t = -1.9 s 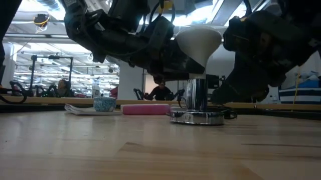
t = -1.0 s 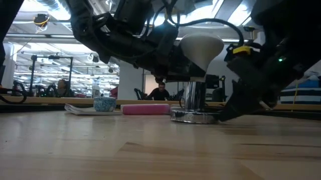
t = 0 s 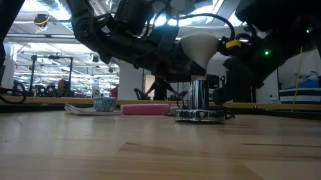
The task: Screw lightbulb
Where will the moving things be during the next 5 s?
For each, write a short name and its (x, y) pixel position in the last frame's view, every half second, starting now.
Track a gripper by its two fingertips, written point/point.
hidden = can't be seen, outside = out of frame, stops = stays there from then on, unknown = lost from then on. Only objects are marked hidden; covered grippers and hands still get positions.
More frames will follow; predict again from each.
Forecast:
white lightbulb: (199, 53) (201, 52) (203, 51) (204, 49) (204, 48) (205, 49) (206, 49) (205, 48) (203, 52) (202, 55) (200, 57)
chrome lamp base with black cord: (199, 105) (201, 103) (203, 107) (203, 108) (204, 108) (200, 107) (199, 107) (206, 108) (203, 107) (201, 107) (198, 107)
robot's left gripper: (200, 77)/(205, 71) (200, 78)/(204, 72) (202, 83)/(207, 78) (203, 81)/(209, 76) (203, 81)/(209, 75) (203, 81)/(209, 75) (206, 79)/(211, 73) (203, 82)/(209, 77) (199, 83)/(205, 79) (199, 84)/(205, 80) (197, 87)/(203, 84)
robot's right gripper: (216, 92)/(216, 92) (234, 100)/(234, 100) (231, 82)/(231, 82) (221, 104)/(221, 104) (223, 106)/(223, 106) (220, 109)/(220, 109) (215, 100)/(215, 100) (220, 90)/(220, 90) (223, 79)/(223, 79) (217, 109)/(217, 109) (218, 109)/(218, 109)

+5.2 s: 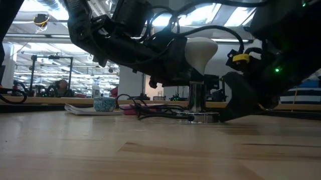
white lightbulb: (199, 57) (201, 54) (204, 51) (201, 55) (198, 59) stops
robot's right gripper: (218, 107)/(218, 107) (217, 104)/(217, 104) (227, 98)/(227, 98) (224, 69)/(224, 69) (211, 75)/(214, 78) (204, 101)/(209, 104) (210, 107)/(214, 108) (219, 107)/(221, 106) (228, 103)/(229, 102) (216, 100)/(217, 101) (210, 110)/(211, 110)

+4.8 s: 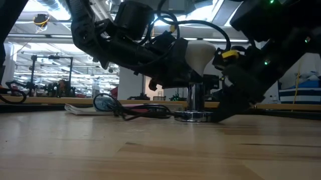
robot's right gripper: (211, 113)/(212, 113) (214, 109)/(214, 109) (214, 104)/(215, 104) (221, 104)/(222, 104) (204, 83)/(204, 84) (187, 77)/(190, 80) (172, 98)/(171, 91) (182, 110)/(178, 101) (178, 106)/(174, 96) (176, 103)/(173, 96) (173, 106)/(171, 99)

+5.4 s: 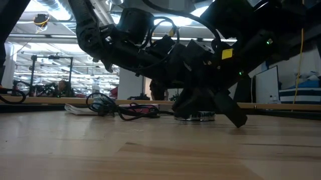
robot's right gripper: (174, 106)/(173, 103) (174, 106)/(174, 106) (179, 107)/(179, 107) (177, 97)/(176, 96) (186, 83)/(186, 83) (214, 94)/(213, 94) (261, 95)/(260, 94) (210, 90)/(211, 90) (204, 118)/(204, 118) (202, 121)/(208, 120) (216, 103)/(220, 101)

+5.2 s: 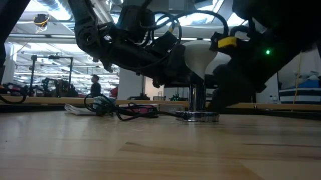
robot's right gripper: (209, 99)/(215, 97) (208, 104)/(214, 100) (211, 105)/(216, 100) (215, 104)/(220, 98) (212, 86)/(217, 82) (200, 105)/(206, 100) (206, 108)/(213, 104) (221, 109)/(228, 105) (225, 95)/(230, 91) (226, 84)/(230, 79) (226, 85)/(231, 80)

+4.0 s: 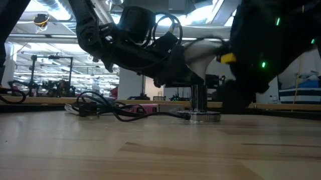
robot's left gripper: (196, 88)/(201, 86) (196, 87)/(202, 85) (195, 85)/(203, 84) (193, 82)/(203, 76) (192, 82)/(203, 75) (194, 80)/(204, 73) (195, 80)/(205, 72) (194, 80)/(203, 77) (190, 72)/(198, 72) (174, 71)/(181, 69) (148, 81)/(152, 81)
robot's right gripper: (225, 95)/(230, 91) (226, 84)/(230, 79) (226, 85)/(231, 80) (230, 87)/(233, 82) (229, 86)/(232, 81) (210, 77)/(215, 73) (207, 103)/(212, 98) (208, 105)/(213, 100) (208, 106)/(213, 101) (209, 101)/(213, 97) (207, 89)/(210, 84)

